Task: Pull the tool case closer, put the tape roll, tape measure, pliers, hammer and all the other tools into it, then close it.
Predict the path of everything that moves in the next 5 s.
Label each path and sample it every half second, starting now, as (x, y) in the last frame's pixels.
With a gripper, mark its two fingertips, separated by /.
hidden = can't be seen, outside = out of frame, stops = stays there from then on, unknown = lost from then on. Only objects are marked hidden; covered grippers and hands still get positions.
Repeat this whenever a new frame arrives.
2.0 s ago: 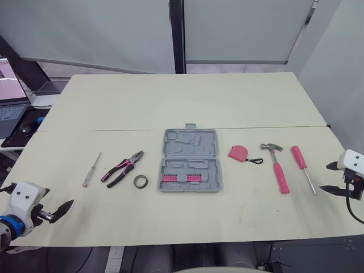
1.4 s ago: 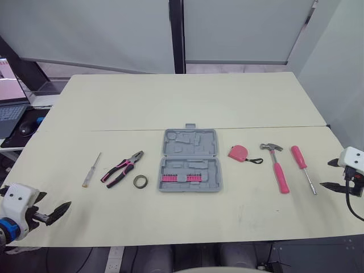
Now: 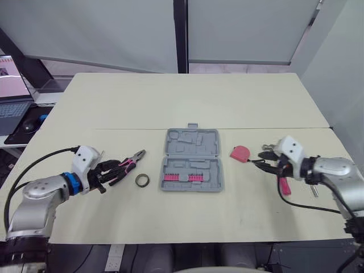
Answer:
grey plastic tool case: (192, 160) (192, 160) (192, 160) (192, 160) (191, 161) (199, 174) (201, 191) (204, 207) (202, 213) stops
left gripper: (121, 162)/(127, 167) (140, 157)/(142, 159) (155, 155)/(156, 156) (160, 155)/(162, 157) (166, 156)/(167, 157) (172, 169)/(173, 171) (173, 184)/(174, 186) (173, 200)/(175, 202) (171, 206)/(173, 207) (170, 207)/(172, 209) (156, 200)/(158, 202)
right gripper: (258, 155)/(254, 164) (225, 156)/(226, 159) (218, 155)/(219, 156) (216, 155)/(218, 157) (215, 156)/(216, 157) (224, 170)/(225, 171) (228, 185)/(229, 186) (231, 200)/(232, 201) (230, 206)/(231, 207) (229, 207)/(230, 208) (243, 200)/(243, 201)

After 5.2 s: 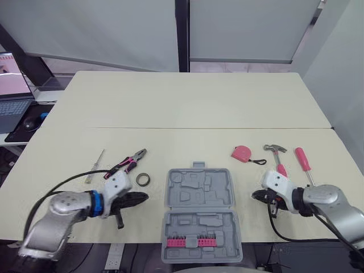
black tape roll: (142, 180) (142, 180) (142, 180) (142, 180) (142, 180) (142, 180) (141, 180) (139, 179) (139, 179) (146, 177) (167, 175)
left gripper: (147, 195)/(149, 197) (65, 191)/(76, 197) (55, 189)/(72, 199) (53, 186)/(74, 200) (90, 184)/(103, 199) (127, 182)/(131, 198) (138, 177)/(141, 192) (141, 178)/(146, 191) (143, 180)/(145, 184) (149, 178)/(153, 183) (170, 175)/(174, 180)
right gripper: (252, 195)/(252, 197) (300, 173)/(298, 179) (309, 164)/(304, 179) (307, 158)/(301, 180) (265, 163)/(263, 189) (223, 167)/(224, 197) (219, 173)/(220, 203) (218, 173)/(219, 203) (219, 173)/(219, 202) (220, 172)/(219, 200) (221, 170)/(219, 198)

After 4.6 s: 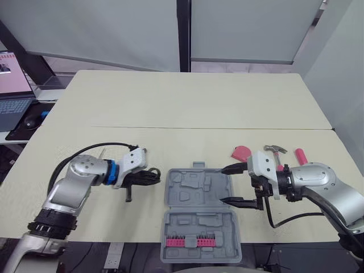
black tape roll: (154, 175) (170, 175) (173, 176) (177, 177) (179, 177) (179, 177) (178, 177) (175, 177) stops
left gripper: (157, 176)/(160, 181) (173, 175)/(177, 180) (177, 176)/(180, 182) (177, 171)/(180, 186) (177, 168)/(180, 188) (179, 171)/(180, 189) (180, 175)/(180, 186) (177, 178)/(179, 183) stops

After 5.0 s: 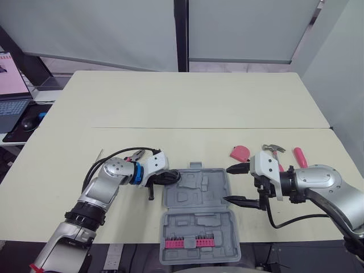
left gripper: (176, 176)/(178, 181) (176, 176)/(177, 185) (175, 170)/(177, 181) (178, 175)/(179, 180) (178, 176)/(179, 180) (132, 165)/(136, 169) (68, 192)/(87, 202) (57, 197)/(77, 209) (104, 178)/(119, 196) (155, 159)/(165, 184) (171, 161)/(180, 186)
right gripper: (226, 171)/(223, 198) (226, 171)/(223, 198) (226, 169)/(223, 197) (226, 169)/(222, 196) (226, 170)/(222, 197) (252, 147)/(243, 170) (307, 167)/(293, 185) (326, 177)/(312, 194) (288, 169)/(278, 183) (248, 158)/(242, 169) (247, 151)/(240, 162)

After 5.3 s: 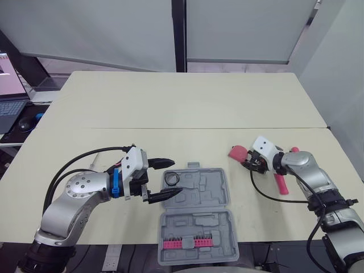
pink tape measure: (241, 154) (241, 154) (242, 156) (249, 169) (259, 196) (260, 214) (258, 219) stops
left gripper: (175, 163)/(183, 189) (175, 163)/(183, 189) (177, 162)/(185, 189) (181, 170)/(186, 199) (185, 188)/(187, 222) (186, 198)/(187, 234) (187, 200)/(187, 236) (187, 199)/(188, 235) (189, 201)/(189, 239) (190, 209)/(188, 252) (190, 208)/(188, 251)
right gripper: (247, 152)/(241, 163) (249, 155)/(241, 166) (249, 161)/(246, 166) (255, 177)/(254, 179) (262, 206)/(262, 209) (260, 225)/(260, 228) (262, 231)/(261, 238) (261, 218)/(262, 237) (250, 198)/(260, 227) (251, 203)/(263, 231) (251, 204)/(261, 231)

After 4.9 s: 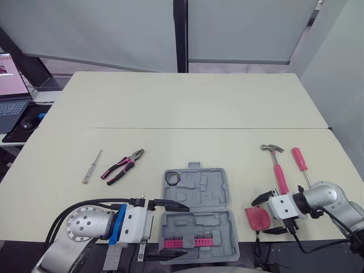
pink tape measure: (258, 220) (253, 212) (234, 187) (215, 181) stops
left gripper: (190, 210)/(188, 253) (185, 199)/(186, 238) (167, 180)/(174, 210) (165, 169)/(174, 196) (166, 170)/(175, 197) (167, 171)/(176, 198) (169, 171)/(178, 198) (169, 168)/(178, 195) (170, 169)/(178, 196) (140, 174)/(151, 198) (102, 181)/(117, 200)
right gripper: (251, 204)/(262, 231) (248, 199)/(255, 222) (230, 173)/(236, 196) (214, 169)/(217, 188) (213, 163)/(216, 184) (212, 157)/(216, 179) (212, 158)/(216, 178) (212, 166)/(214, 178) (213, 169)/(213, 180) (241, 173)/(239, 183) (276, 177)/(271, 187)

